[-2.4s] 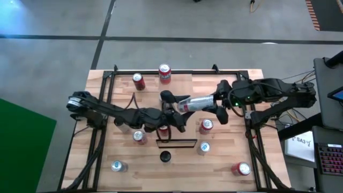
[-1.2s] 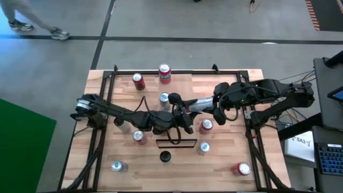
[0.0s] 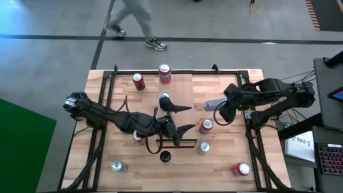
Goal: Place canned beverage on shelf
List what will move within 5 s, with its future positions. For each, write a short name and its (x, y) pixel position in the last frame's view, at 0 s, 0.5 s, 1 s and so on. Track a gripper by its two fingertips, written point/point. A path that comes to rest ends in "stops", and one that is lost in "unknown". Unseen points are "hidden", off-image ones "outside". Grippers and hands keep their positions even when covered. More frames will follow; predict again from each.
tall silver can with black lid: (219, 103) (208, 103) (195, 102) (192, 101) (191, 100) (191, 100) (190, 101) (189, 101) (189, 101) (189, 101) (193, 108)
robot's left gripper: (191, 108)/(194, 123) (186, 110)/(188, 126) (165, 100)/(170, 117) (151, 93)/(157, 110) (151, 93)/(157, 110) (151, 93)/(157, 110) (151, 93)/(157, 110) (151, 93)/(157, 110) (153, 95)/(158, 111) (164, 104)/(169, 120) (182, 103)/(185, 119)
robot's right gripper: (221, 109)/(226, 103) (213, 109)/(218, 102) (199, 107)/(203, 100) (197, 105)/(201, 98) (197, 105)/(201, 97) (196, 105)/(200, 97) (194, 105)/(199, 97) (194, 106)/(198, 97) (194, 105)/(198, 97) (195, 104)/(198, 96) (200, 112)/(202, 103)

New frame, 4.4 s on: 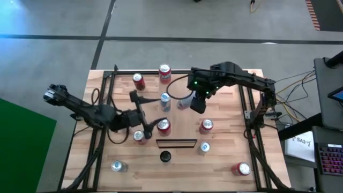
tall silver can with black lid: (188, 100) (193, 107) stops
robot's left gripper: (161, 101)/(167, 117) (178, 102)/(182, 118) (188, 103)/(190, 123) (192, 104)/(196, 118) (194, 102)/(199, 116) (194, 101)/(199, 115) (195, 100)/(201, 117) (196, 100)/(202, 115) (197, 102)/(200, 112) stops
robot's right gripper: (194, 104)/(197, 96) (200, 111)/(202, 102) (201, 114)/(203, 105) (201, 114)/(203, 105) (201, 115)/(203, 105) (201, 115)/(203, 105) (199, 114)/(201, 105) (198, 114)/(201, 105) (198, 114)/(201, 105) (198, 114)/(201, 105) (197, 114)/(200, 102)

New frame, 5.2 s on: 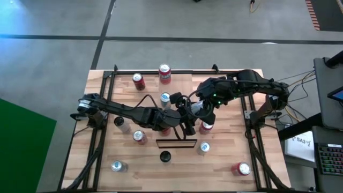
tall silver can with black lid: (194, 109) (195, 111) (200, 117) (188, 116) (177, 115) (171, 113) (173, 109) (173, 108) stops
robot's left gripper: (197, 103)/(201, 112) (197, 103)/(201, 113) (203, 111)/(204, 122) (198, 114)/(198, 126) (180, 114)/(177, 126) (180, 109)/(177, 121) (181, 103)/(180, 115) (181, 101)/(181, 113) (181, 101)/(181, 113) (181, 101)/(181, 113) (181, 98)/(181, 112)
robot's right gripper: (197, 114)/(201, 101) (201, 108)/(204, 94) (212, 101)/(213, 86) (213, 106)/(212, 90) (203, 118)/(198, 101) (188, 114)/(185, 96) (182, 115)/(179, 96) (172, 116)/(169, 98) (171, 113)/(169, 100) (169, 115)/(167, 98) (169, 111)/(167, 99)

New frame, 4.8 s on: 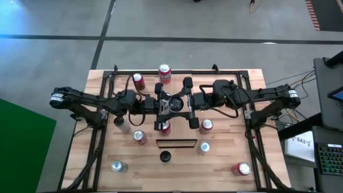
tall silver can with black lid: (173, 107) (176, 105) (180, 96) (183, 88) (187, 82) (188, 80) (187, 80) (186, 81) (185, 82) stops
robot's left gripper: (181, 99)/(181, 112) (181, 97)/(181, 113) (177, 92)/(178, 108) (166, 85)/(169, 101) (162, 82)/(165, 98) (160, 81)/(165, 96) (158, 78)/(163, 93) stops
robot's right gripper: (168, 112)/(167, 100) (170, 109)/(169, 97) (174, 99)/(175, 87) (177, 85)/(181, 74) (181, 81)/(186, 72) (184, 74)/(190, 68) (182, 75)/(188, 69) (179, 77)/(185, 71) (179, 77)/(185, 71) (177, 80)/(183, 74) (176, 81)/(183, 74)

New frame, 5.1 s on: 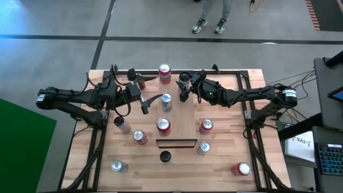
tall silver can with black lid: (184, 84) (184, 84) (184, 84) (184, 84) (184, 84) (184, 84) (183, 85) (182, 86) (180, 86) (178, 87) (177, 88)
robot's left gripper: (157, 78)/(162, 93) (157, 78)/(162, 93) (158, 79)/(164, 94) (156, 71)/(162, 85) (156, 68)/(162, 81) stops
robot's right gripper: (176, 81)/(183, 74) (179, 78)/(187, 70) (184, 78)/(191, 69) (196, 81)/(200, 74) (195, 77)/(195, 77) (191, 80)/(191, 80) (189, 81)/(189, 81) (188, 84)/(188, 84) (187, 84)/(187, 84) (184, 87)/(184, 87) (183, 89)/(183, 89)

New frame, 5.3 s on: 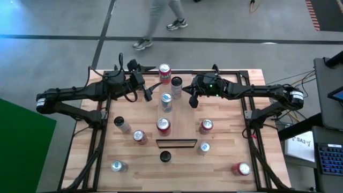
tall silver can with black lid: (176, 88) (175, 88) (174, 88) (173, 88) (172, 88) (171, 88) (169, 88) stops
robot's right gripper: (182, 89)/(182, 89) (182, 90)/(182, 90) (179, 91)/(179, 91) (178, 90)/(178, 90) (178, 89)/(178, 89) (176, 90)/(176, 90) (175, 89)/(175, 89) (174, 89)/(174, 89) (174, 89)/(174, 88) (175, 87)/(175, 87) (179, 79)/(179, 79)

